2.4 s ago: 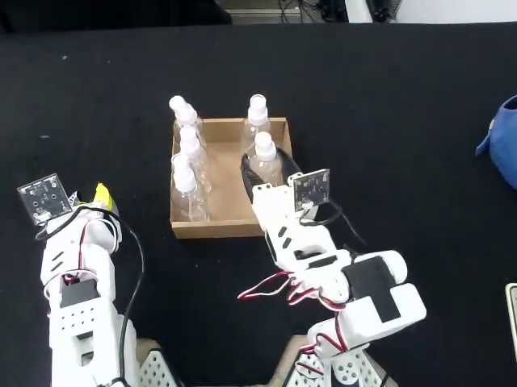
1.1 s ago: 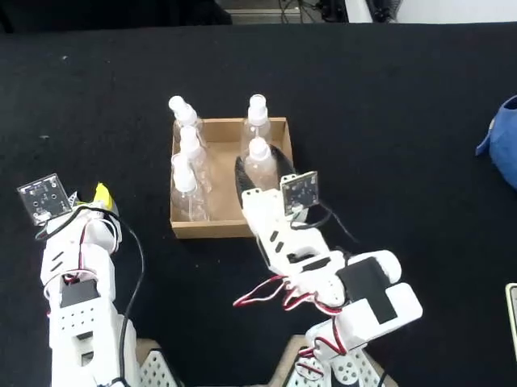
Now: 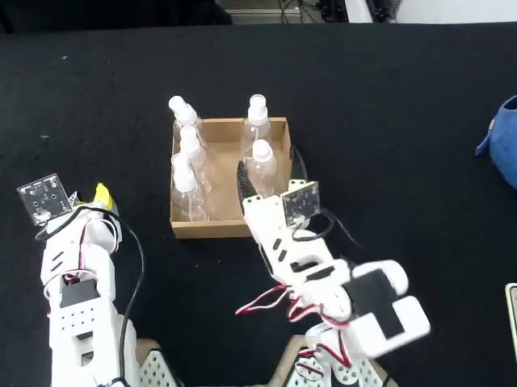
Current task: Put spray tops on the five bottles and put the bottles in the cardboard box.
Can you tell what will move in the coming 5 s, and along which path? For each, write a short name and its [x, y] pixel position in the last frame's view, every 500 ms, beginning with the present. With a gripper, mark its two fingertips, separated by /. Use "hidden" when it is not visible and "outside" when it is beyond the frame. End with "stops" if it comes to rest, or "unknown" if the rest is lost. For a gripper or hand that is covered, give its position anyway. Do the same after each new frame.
left gripper: [94, 186]/[100, 183] [95, 186]/[102, 183] [97, 186]/[104, 182] [99, 185]/[105, 182] [99, 185]/[106, 182] [102, 185]/[109, 182] [107, 186]/[113, 183] [115, 190]/[121, 188] [106, 224]/[112, 222] [109, 252]/[116, 250] [122, 265]/[129, 263]
right gripper: [241, 160]/[292, 146] [244, 150]/[300, 134] [248, 140]/[307, 122] [256, 132]/[315, 114] [283, 144]/[324, 130] [302, 201]/[326, 195] [318, 248]/[328, 248] [319, 253]/[327, 253] stops

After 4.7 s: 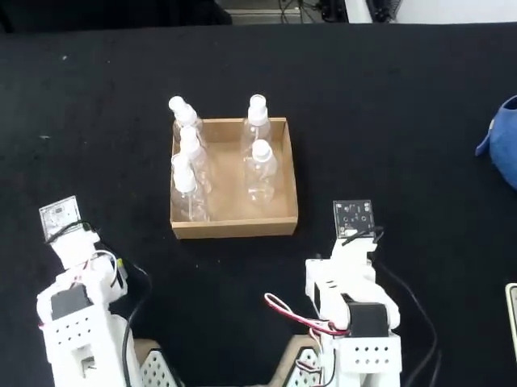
left gripper: [112, 262]/[119, 260] [132, 266]/[139, 264] [146, 266]/[153, 266] [138, 266]/[145, 266] [125, 267]/[132, 265] stops

